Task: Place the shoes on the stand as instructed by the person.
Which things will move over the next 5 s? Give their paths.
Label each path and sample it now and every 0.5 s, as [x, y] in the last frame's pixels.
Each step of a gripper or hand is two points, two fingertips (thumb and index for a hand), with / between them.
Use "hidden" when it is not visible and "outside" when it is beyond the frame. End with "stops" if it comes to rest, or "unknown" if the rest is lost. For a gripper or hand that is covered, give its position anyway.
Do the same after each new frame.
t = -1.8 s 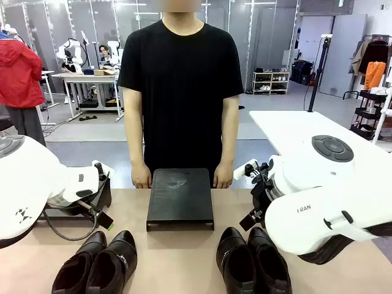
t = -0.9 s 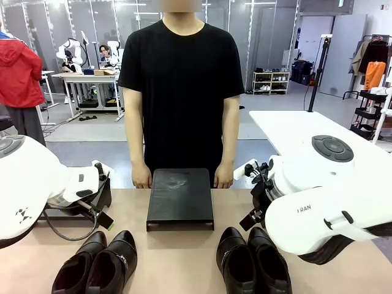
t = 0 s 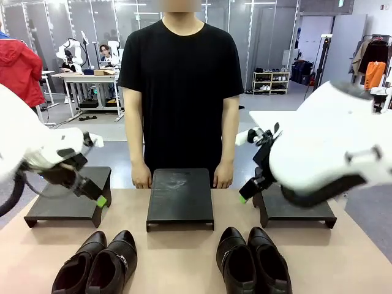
hand on the left: [150, 186]/[146, 190] [150, 186]/[146, 190] [149, 186]/[145, 190] [149, 186]/[145, 190] [150, 186]/[146, 190] [151, 186]/[147, 190] [152, 186]/[148, 190] [157, 185]/[153, 189] [150, 186]/[144, 192] [150, 187]/[145, 192] [158, 185]/[153, 191]
hand on the right: [214, 186]/[219, 189] [214, 186]/[219, 189] [214, 186]/[219, 189] [215, 186]/[219, 189] [215, 186]/[219, 189] [216, 185]/[220, 189] [220, 172]/[222, 177] [259, 134]/[265, 141] [260, 134]/[271, 142] [257, 139]/[269, 148] [260, 141]/[271, 151]
robot's left gripper: [103, 204]/[84, 194] [49, 179]/[46, 184] outside outside outside outside stops
robot's right gripper: [262, 188]/[242, 200] [292, 178]/[280, 173] [354, 191]/[361, 173] outside outside outside stops

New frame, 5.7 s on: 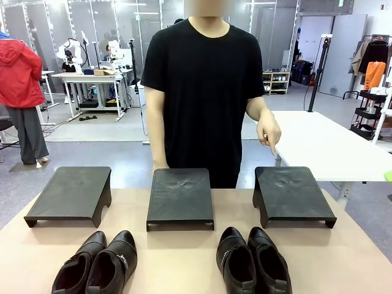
pair of black dress shoes: [254, 264] [254, 264] [254, 264] [254, 264] [254, 264] [254, 264] [254, 264] [254, 264] [252, 264] [253, 260] [265, 240]
hand on the left: [169, 183]/[164, 188] [161, 183]/[156, 188] [154, 183]/[149, 188] stops
hand on the right: [263, 144]/[274, 154] [259, 143]/[270, 154] [256, 143]/[266, 153] [255, 142]/[266, 152] [254, 142]/[265, 151] [252, 142]/[263, 151] stops
robot's right gripper: [389, 201]/[385, 179] [347, 213]/[326, 195] [314, 232]/[284, 219] [292, 248]/[257, 237] [279, 260]/[243, 253] [272, 265]/[237, 260] [268, 270]/[234, 265] [261, 277]/[237, 275] [254, 277]/[246, 277] [253, 272]/[249, 271] [273, 242]/[269, 242]

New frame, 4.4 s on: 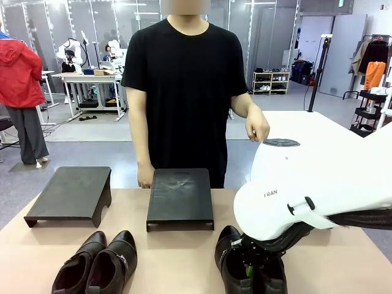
pair of black dress shoes: [251, 263] [262, 245] [276, 221] [290, 197] [293, 187] [293, 180] [293, 173] [290, 179] [290, 181] stops
hand on the right: [253, 141]/[263, 150] [252, 139]/[263, 148] [251, 137]/[262, 146] [250, 135]/[261, 144] [250, 134]/[261, 143] [251, 135]/[262, 143] [251, 135]/[263, 143] [250, 137]/[262, 145] [252, 136]/[264, 144] [248, 139]/[258, 145] [240, 168]/[244, 168]
robot's right gripper: [253, 275]/[249, 274] [267, 248]/[264, 247] [291, 225]/[288, 224] [296, 199]/[293, 199] [297, 185]/[294, 185] [300, 176]/[297, 176] [295, 178]/[292, 178] [292, 183]/[289, 183] [293, 187]/[290, 187] [302, 184]/[280, 183] [302, 182]/[281, 181]

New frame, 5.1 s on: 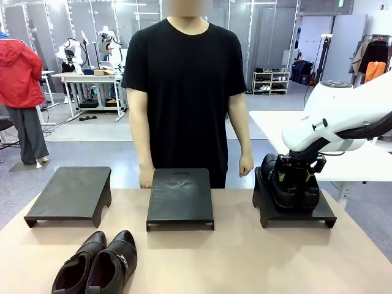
hand on the left: [156, 185]/[151, 189] [157, 184]/[151, 188] [155, 183]/[151, 188] [154, 183]/[150, 188] [153, 182]/[149, 187] [153, 182]/[149, 187] [153, 182]/[148, 187] [154, 181]/[150, 186] [158, 177]/[153, 183] [164, 167]/[159, 172] [156, 134]/[159, 140]
hand on the right: [241, 176]/[245, 175] [228, 184]/[234, 185] [225, 186]/[229, 188] [223, 186]/[227, 188] [221, 186]/[225, 188] [220, 185]/[223, 187] [219, 184]/[223, 185] [220, 182]/[224, 184] [224, 181]/[229, 183] [229, 181]/[234, 183] [223, 178]/[228, 179]
robot's right gripper: [303, 181]/[281, 180] [305, 181]/[280, 180] [305, 181]/[280, 180] [305, 181]/[280, 180] [306, 174]/[280, 173] [318, 171]/[292, 162] [356, 187]/[337, 166] [390, 220]/[384, 191] outside outside outside

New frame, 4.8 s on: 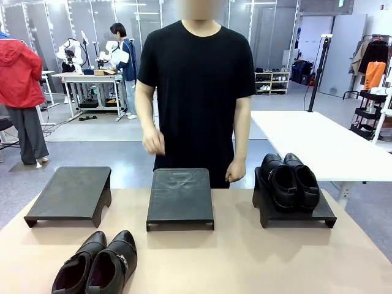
hand on the left: [164, 149]/[163, 155] [146, 112]/[153, 118] [157, 153]/[164, 164] [156, 154]/[162, 166] [162, 152]/[167, 163] [170, 147]/[174, 159] [168, 146]/[173, 158] [163, 146]/[169, 158] [158, 146]/[165, 157] stops
hand on the right: [226, 180]/[230, 181] [219, 175]/[224, 175] [216, 175]/[219, 175] [213, 178]/[217, 179] [222, 181]/[226, 181] [233, 184]/[237, 184] [229, 184]/[233, 184] [221, 184]/[226, 184] [213, 183]/[218, 183] stops
robot's left gripper: outside outside outside outside outside outside outside [50, 221]/[23, 233] [86, 233]/[53, 240] [93, 239]/[60, 246] [94, 241]/[60, 248]

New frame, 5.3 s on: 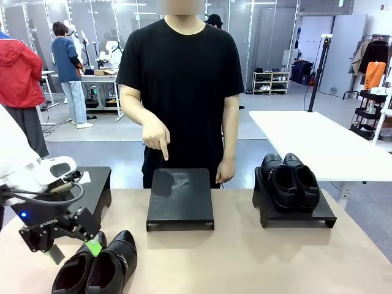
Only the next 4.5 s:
pair of black dress shoes: [95, 267] [95, 267] [95, 267] [95, 267] [95, 267] [92, 264] [88, 259] [78, 244] [76, 242] [75, 246]
robot's left gripper: [98, 253]/[64, 260] [103, 263]/[68, 269] [109, 266]/[73, 272] [109, 272]/[75, 277] [97, 282]/[89, 283] [94, 281]/[90, 282] [90, 267]/[87, 268] [78, 243]/[74, 244] [77, 245]/[73, 246] [77, 247]/[73, 247]

